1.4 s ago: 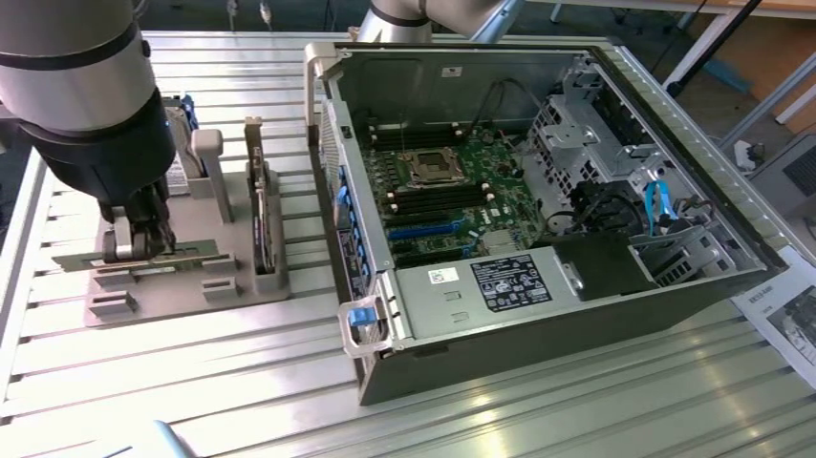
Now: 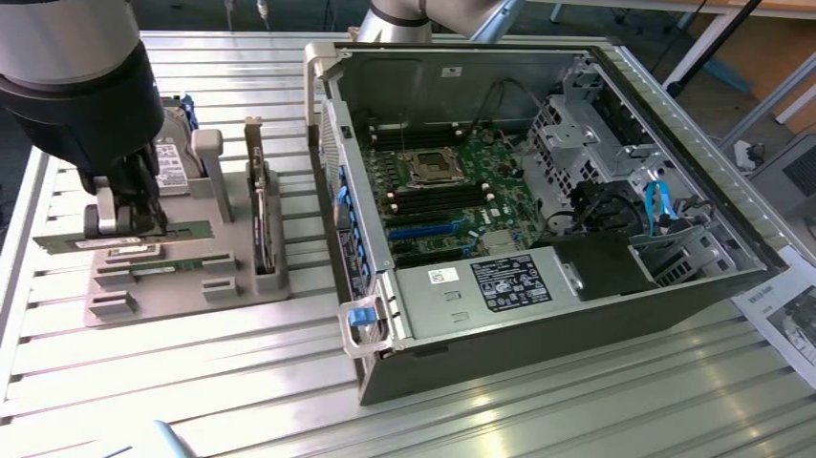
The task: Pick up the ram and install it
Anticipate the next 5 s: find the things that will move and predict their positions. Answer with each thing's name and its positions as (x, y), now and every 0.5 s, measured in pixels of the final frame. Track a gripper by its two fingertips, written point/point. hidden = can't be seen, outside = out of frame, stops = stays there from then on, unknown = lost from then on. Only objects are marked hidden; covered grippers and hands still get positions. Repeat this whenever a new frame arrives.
green RAM stick: (124, 237) (119, 230) (115, 223) (111, 216) (107, 209) (104, 204) (101, 200) (98, 196) (97, 195) (98, 195) (116, 193)
robot gripper: (138, 237)/(139, 229) (136, 229)/(137, 221) (134, 221)/(135, 213) (132, 214)/(133, 205) (130, 206)/(132, 198) (129, 202)/(130, 193) (127, 198)/(128, 189) (126, 194)/(127, 185) (125, 192)/(127, 183) (126, 192)/(127, 183) (144, 190)/(146, 181)

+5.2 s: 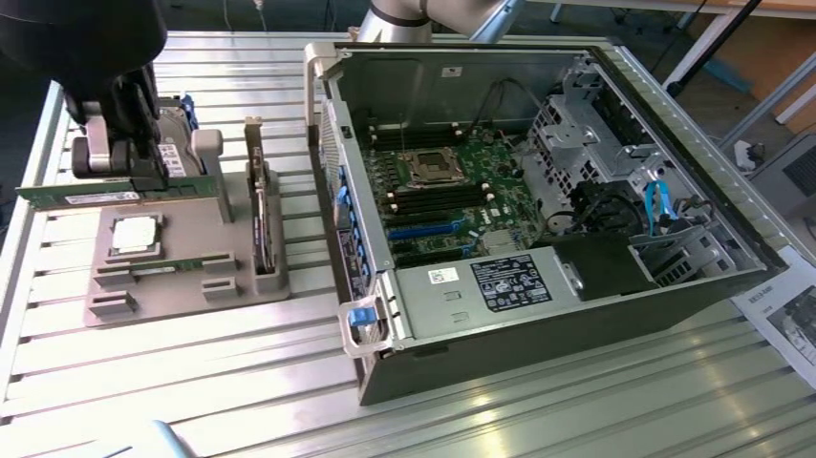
green RAM stick: (120, 192) (145, 191) (169, 189) (195, 186) (220, 184) (245, 182) (272, 180) (296, 178) (319, 176) (336, 175) (353, 173)
robot gripper: (148, 190)/(149, 181) (173, 188)/(173, 179) (198, 186)/(198, 177) (223, 184)/(223, 175) (249, 182)/(249, 173) (274, 179)/(274, 170) (301, 178)/(300, 169) (324, 176)/(323, 167) (347, 174)/(345, 165) (363, 172)/(361, 164) (380, 170)/(379, 163)

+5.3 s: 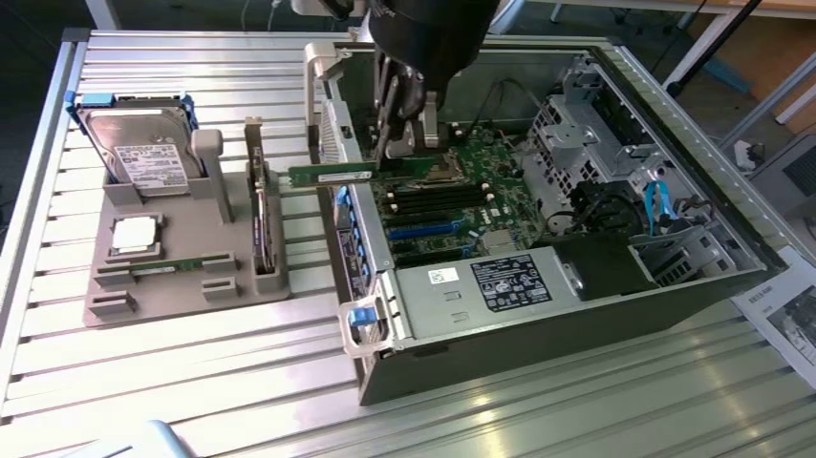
green RAM stick: (363, 172) (380, 170) (400, 168) (420, 165) (437, 164) (453, 163) (474, 162) (486, 160) (494, 159) (498, 158) (493, 150)
robot gripper: (390, 169)/(389, 162) (406, 168)/(405, 161) (425, 166)/(423, 159) (444, 164)/(442, 156) (461, 163)/(459, 155) (477, 162)/(475, 154) (497, 160)/(496, 153) (509, 158)/(508, 151) (516, 157)/(515, 150) (520, 156)/(519, 149) (516, 148)/(515, 141)

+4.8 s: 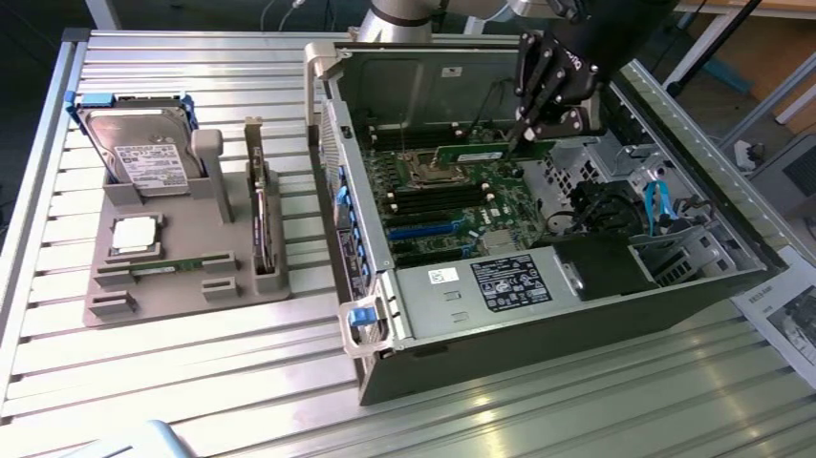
green RAM stick: (495, 153) (491, 145) (487, 138) (483, 131) (479, 123) (476, 118) stops
robot gripper: (518, 151)/(516, 144) (514, 144)/(513, 137) (510, 136)/(508, 129) (505, 129)/(504, 122) (501, 121)/(500, 114) (498, 115)/(497, 109) stops

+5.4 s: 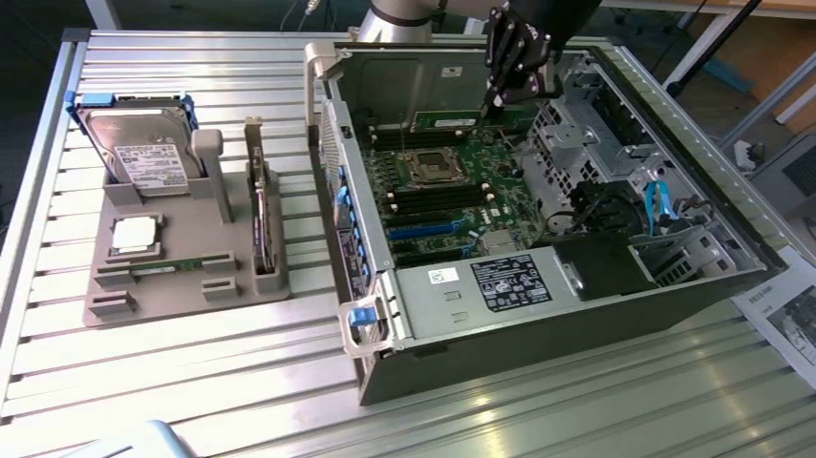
green RAM stick: (471, 120) (469, 124) (467, 129) (464, 135) (462, 143) (459, 150) (457, 158) (454, 164) (452, 171) (449, 178) (446, 184)
robot gripper: (491, 118)/(490, 112) (489, 123)/(488, 117) (487, 128)/(486, 122) (484, 134)/(483, 128) (481, 141)/(480, 135) (478, 149)/(477, 142) (475, 156)/(474, 150) (472, 163)/(471, 157) (469, 170)/(468, 164) (467, 176)/(466, 171) (464, 183)/(463, 178)

